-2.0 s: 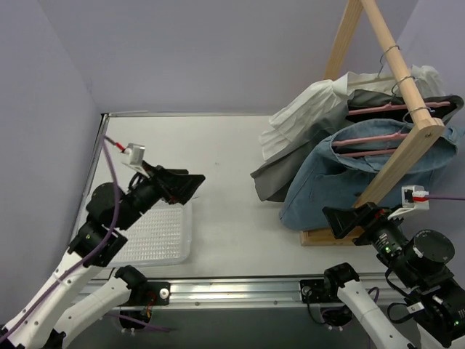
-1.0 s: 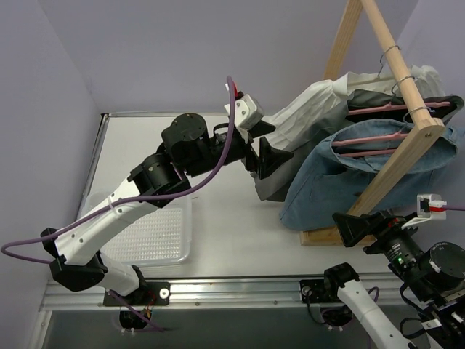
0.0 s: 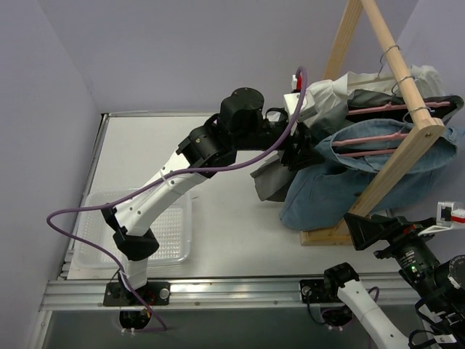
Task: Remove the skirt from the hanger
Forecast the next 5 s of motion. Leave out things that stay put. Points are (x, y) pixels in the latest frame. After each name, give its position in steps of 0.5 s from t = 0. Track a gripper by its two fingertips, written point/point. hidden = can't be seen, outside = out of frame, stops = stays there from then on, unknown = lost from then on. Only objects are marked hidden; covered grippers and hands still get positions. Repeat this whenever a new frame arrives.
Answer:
blue denim skirt: (361, 174) (365, 174) (368, 174) (350, 166) (356, 151) (306, 158) (254, 184) (234, 194) (229, 196) (223, 200) (220, 202)
gray pleated skirt: (350, 146) (350, 146) (350, 146) (350, 145) (350, 144) (364, 144) (376, 145) stops
pink hanger: (393, 142) (394, 142) (396, 143) (390, 135) (390, 119) (334, 128) (282, 152) (266, 161) (264, 160) (257, 162) (254, 164)
robot's left gripper: (319, 140)/(326, 159) (333, 144)/(338, 158) (338, 149)/(339, 152) (333, 128)/(334, 131) (327, 112)/(328, 115) (271, 125)/(272, 128) (228, 151)/(230, 154) (221, 160)/(222, 162) (218, 158)/(220, 160) (208, 163)/(210, 165) (204, 166)/(206, 168)
robot's right gripper: (345, 207)/(369, 208) (345, 207)/(370, 208) (346, 207)/(370, 208) (345, 206)/(369, 207) (344, 204)/(369, 206) (320, 181)/(344, 179) (305, 140)/(321, 138) (293, 134)/(301, 132) (232, 160)/(243, 156) (252, 148)/(263, 146) (247, 146)/(256, 145)

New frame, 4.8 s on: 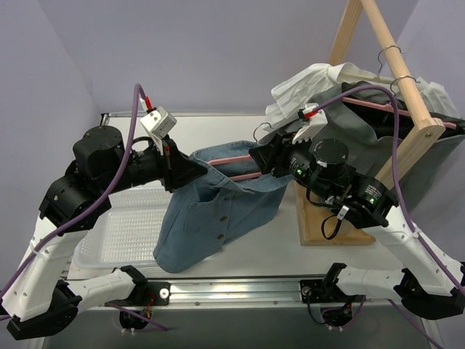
blue denim skirt: (219, 202) (221, 202) (222, 202) (226, 198) (234, 189) (255, 186) (255, 189) (255, 192) (249, 191) (222, 175) (210, 172)
pink hanger: (254, 164) (254, 164) (254, 164) (257, 162) (265, 154) (276, 161) (280, 164) (285, 166) (291, 169) (275, 164) (228, 153)
robot's left gripper: (205, 166)/(207, 168) (204, 166)/(206, 168) (205, 166)/(207, 168) (187, 171)/(199, 189) (192, 186)/(204, 200) (170, 163)/(190, 187) (190, 153)/(206, 179) (208, 167)/(210, 194) (197, 171)/(197, 171) (176, 158)/(176, 158) (173, 137)/(173, 137)
robot's right gripper: (251, 148)/(260, 146) (246, 147)/(253, 146) (246, 143)/(246, 143) (255, 143)/(255, 143) (261, 134)/(261, 134) (275, 138)/(275, 138) (286, 147)/(286, 147) (288, 150)/(288, 150) (294, 145)/(294, 145) (310, 137)/(310, 137) (232, 132)/(232, 132)

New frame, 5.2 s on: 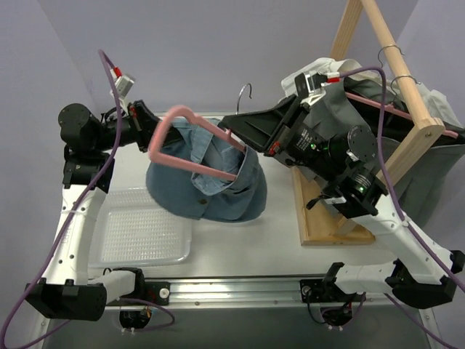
blue denim skirt: (208, 172) (189, 183) (166, 188) (145, 195) (135, 200) (144, 209) (129, 204) (139, 216) (146, 225) stops
gray pleated skirt: (375, 146) (371, 146) (367, 147) (363, 148) stops
pink hanger: (205, 147) (228, 95) (249, 102) (265, 120) (262, 129) (263, 135) (270, 140) (265, 147) (260, 158) (262, 174) (263, 173)
robot's left gripper: (186, 133)/(186, 133) (192, 145)/(192, 145) (150, 125)/(151, 125) (121, 138)/(121, 138) (107, 147)/(107, 147) (112, 161)/(113, 161) (112, 165)/(112, 165) (150, 198)/(150, 198) (138, 178)/(156, 175) (163, 143)/(171, 151) (191, 153)/(194, 164)
robot's right gripper: (222, 117)/(222, 117) (246, 82)/(246, 82) (289, 81)/(289, 81) (287, 92)/(287, 92) (281, 100)/(281, 100) (281, 105)/(281, 105) (288, 108)/(288, 108) (278, 118)/(278, 118) (265, 130)/(265, 130) (257, 150)/(257, 150) (252, 148)/(252, 148)

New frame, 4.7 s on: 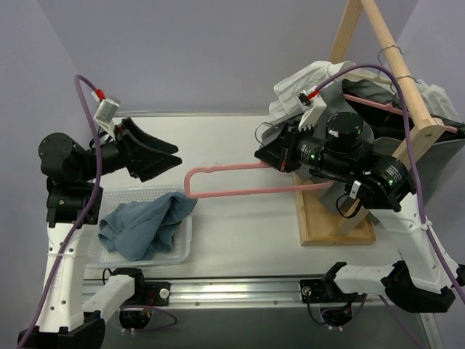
pink hanger: (261, 178) (264, 169) (268, 160) (300, 146) (347, 136) (387, 142) (393, 147) stops
robot's left gripper: (178, 146)/(181, 157) (199, 162)/(201, 172) (210, 161)/(211, 162) (240, 137)/(240, 137) (287, 125)/(287, 125) (329, 133)/(329, 133) (328, 136)/(330, 150) (251, 63)/(252, 85) (292, 84)/(289, 102) (314, 90)/(311, 111) (319, 83)/(319, 106)
robot's right gripper: (255, 151)/(255, 151) (251, 145)/(251, 145) (245, 143)/(268, 136) (350, 136)/(358, 122) (380, 127)/(380, 127) (414, 121)/(414, 121) (419, 124)/(419, 124) (400, 122)/(400, 122) (357, 119)/(357, 119) (361, 115)/(361, 115) (355, 114)/(355, 114)

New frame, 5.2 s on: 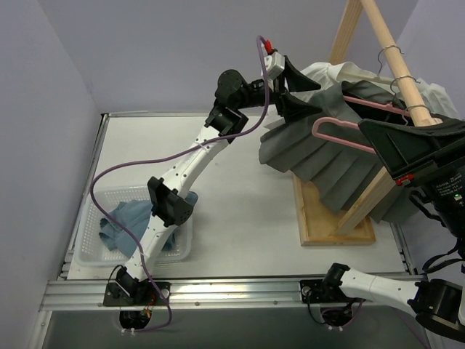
gray pleated skirt: (360, 148) (360, 148) (353, 141) (345, 135) (337, 129) (301, 138) (251, 165) (241, 182) (238, 178) (236, 174) (233, 173)
pink hanger: (390, 116) (390, 116) (381, 109) (371, 102) (362, 95) (331, 113) (292, 138) (280, 143) (279, 142) stops
robot's left gripper: (321, 85)/(322, 108) (332, 100)/(333, 117) (335, 108)/(335, 109) (330, 108)/(329, 109) (309, 87)/(309, 88) (279, 100)/(279, 101) (235, 130)/(235, 131) (230, 138)/(230, 139) stops
robot's right gripper: (354, 114)/(354, 114) (354, 114)/(354, 114) (358, 115)/(358, 115) (369, 114)/(369, 114) (365, 113)/(365, 113) (311, 107)/(314, 107) (273, 117)/(273, 117) (280, 117)/(283, 117) (277, 119)/(283, 120) (272, 125)/(278, 127) (275, 124)/(282, 126)

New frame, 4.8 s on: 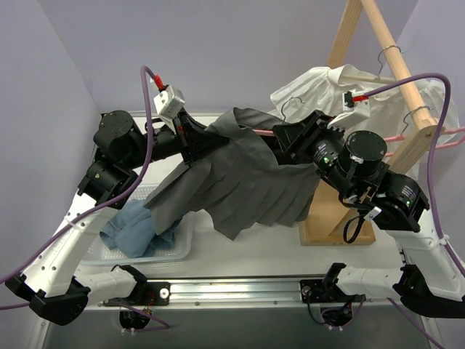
gray pleated skirt: (235, 173) (229, 173) (226, 175) (236, 180) (231, 187) (226, 193) (209, 192) (155, 185) (112, 176) (117, 200) (137, 210)
pink hanger: (278, 140) (274, 141) (273, 142) (285, 142) (299, 134) (284, 123) (262, 116) (283, 109) (289, 106) (287, 114) (306, 121)
robot's left gripper: (228, 136)/(229, 137) (228, 137)/(228, 138) (224, 136)/(229, 147) (218, 165)/(218, 167) (197, 162)/(197, 163) (203, 161)/(203, 161) (217, 150)/(217, 150) (124, 111)/(125, 111) (53, 105)/(54, 105) (73, 137)/(73, 137) (147, 186)/(147, 186)
robot's right gripper: (274, 125)/(281, 127) (268, 123)/(274, 124) (271, 124)/(271, 124) (283, 122)/(283, 122) (299, 124)/(299, 124) (315, 107)/(315, 107) (285, 88)/(285, 88) (331, 78)/(331, 78) (316, 83)/(316, 83) (311, 88)/(311, 88) (319, 97)/(319, 97)

